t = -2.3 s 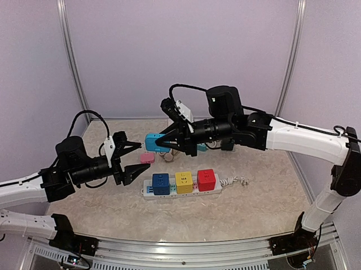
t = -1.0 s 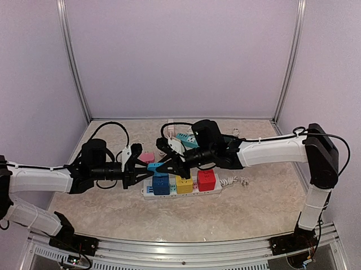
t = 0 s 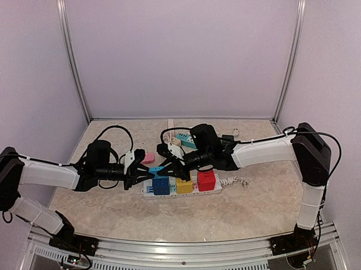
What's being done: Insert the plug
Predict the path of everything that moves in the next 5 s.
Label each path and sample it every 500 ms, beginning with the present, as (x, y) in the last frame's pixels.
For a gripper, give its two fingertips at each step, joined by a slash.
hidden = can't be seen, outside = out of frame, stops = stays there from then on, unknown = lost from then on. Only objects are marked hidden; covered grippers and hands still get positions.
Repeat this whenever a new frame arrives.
light blue plug adapter: (159, 172) (159, 173) (159, 173) (159, 175) (160, 166) (160, 161) (159, 157) (158, 161) (158, 164) stops
robot's left gripper: (153, 172)/(153, 175) (153, 172)/(153, 175) (153, 173)/(153, 176) (152, 175)/(153, 178) (154, 164)/(154, 167) (152, 154)/(153, 157) (153, 156)/(154, 159) (151, 161)/(152, 164) (153, 165)/(153, 168) (154, 167)/(155, 173) (155, 169)/(156, 174)
robot's right gripper: (158, 173)/(158, 170) (158, 173)/(158, 171) (158, 174)/(158, 171) (158, 176)/(158, 174) (158, 177)/(158, 167) (160, 174)/(160, 161) (163, 173)/(163, 163) (169, 172)/(170, 159) (163, 167)/(164, 165) stops

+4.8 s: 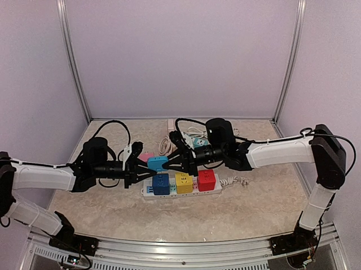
light blue plug adapter: (158, 163) (159, 168) (160, 172) (159, 171) (159, 169) (159, 171) (160, 172) (160, 169) (160, 161) (160, 157) (159, 158)
robot's left gripper: (155, 169)/(155, 171) (154, 169)/(155, 173) (153, 167)/(154, 172) (153, 167)/(154, 173) (154, 170)/(154, 172) (154, 173)/(155, 175) (154, 173)/(155, 175) (154, 173)/(155, 175) (155, 159)/(156, 161) stops
robot's right gripper: (163, 166)/(163, 163) (163, 169)/(163, 167) (164, 174)/(164, 172) (164, 173)/(164, 170) (164, 172)/(164, 169) (164, 174)/(164, 172) (164, 175)/(164, 172) (163, 174)/(163, 172) (162, 174)/(163, 165) (163, 180)/(165, 164) (159, 169)/(162, 157)

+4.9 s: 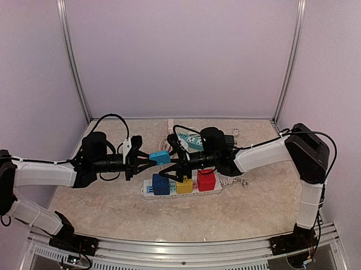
light blue plug adapter: (160, 158) (159, 158) (159, 158) (159, 158) (159, 159) (158, 162) (158, 169) (157, 167) (157, 168) (158, 171) (159, 172)
robot's left gripper: (155, 159)/(155, 162) (154, 159)/(155, 162) (154, 159)/(155, 162) (154, 159)/(154, 162) (154, 159)/(154, 162) (153, 163)/(154, 166) (153, 170)/(153, 172) (153, 167)/(155, 178) (154, 171)/(154, 175) (155, 173)/(155, 177) (156, 176)/(156, 179)
robot's right gripper: (160, 174)/(163, 160) (159, 168)/(162, 157) (162, 171)/(165, 158) (163, 169)/(163, 157) (163, 171)/(162, 163) (164, 172)/(165, 162) (163, 173)/(163, 170) (163, 171)/(163, 168) (163, 172)/(163, 169) (164, 173)/(164, 170) (165, 176)/(165, 173)

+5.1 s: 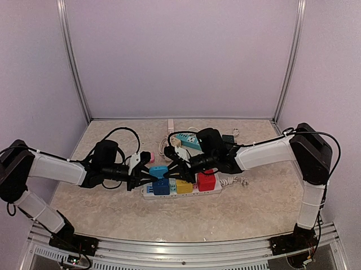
robot's left gripper: (156, 175)/(156, 179) (156, 176)/(156, 179) (156, 177)/(156, 180) (156, 178)/(156, 181) (155, 171)/(156, 184) (154, 163)/(155, 179) (146, 156)/(150, 177) (117, 143)/(131, 154) (114, 138)/(119, 156) (137, 145)/(139, 162) (142, 153)/(144, 165)
robot's right gripper: (165, 176)/(165, 173) (165, 176)/(165, 173) (165, 177)/(165, 174) (166, 178)/(166, 175) (167, 178)/(167, 175) (167, 177)/(168, 174) (170, 174)/(173, 157) (185, 113)/(201, 106) (194, 128)/(213, 123) (194, 132)/(213, 129) (195, 137)/(214, 134)

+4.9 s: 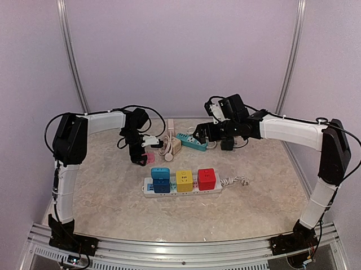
pink plug adapter: (147, 157) (148, 158) (147, 156) (143, 133) (155, 137) (158, 142) (166, 144) (177, 145) (186, 149) (187, 156) (185, 156)
robot's left gripper: (142, 152)/(144, 166) (142, 156)/(144, 164) (140, 154)/(143, 162) (137, 130)/(139, 141) (153, 134)/(152, 146) (154, 137)/(153, 150) (151, 132)/(149, 156) (121, 129)/(121, 159) (158, 149)/(162, 164) (175, 152)/(177, 164) (176, 153)/(177, 162)
robot's right gripper: (194, 135)/(214, 132) (194, 139)/(213, 136) (194, 136)/(212, 130) (182, 153)/(185, 122) (168, 159)/(162, 129) (161, 145)/(159, 136) (161, 142)/(161, 138) (181, 131)/(181, 127) (189, 156)/(189, 153) (190, 159)/(189, 156) (187, 162)/(187, 159)

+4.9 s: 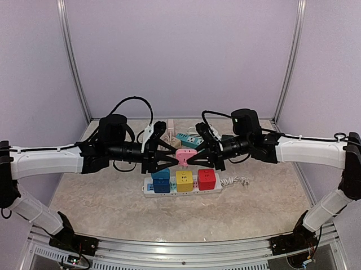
pink plug adapter: (186, 157) (182, 153) (176, 144) (153, 103) (162, 106) (165, 105) (180, 131) (179, 143) (177, 140) (177, 133) (176, 127)
robot's left gripper: (176, 151)/(178, 162) (175, 152)/(176, 160) (167, 144)/(168, 147) (141, 99)/(142, 102) (155, 105)/(155, 107) (157, 103)/(157, 105) (154, 119)/(154, 149) (163, 136)/(167, 157) (171, 144)/(172, 149) (172, 136)/(173, 139) (170, 127)/(171, 130)
robot's right gripper: (188, 161)/(188, 158) (184, 158)/(184, 154) (181, 155)/(184, 139) (182, 112)/(192, 112) (165, 104)/(172, 107) (164, 101)/(165, 102) (180, 132)/(182, 129) (178, 145)/(178, 141) (176, 148)/(176, 144) (181, 152)/(183, 130) (176, 135)/(176, 127)

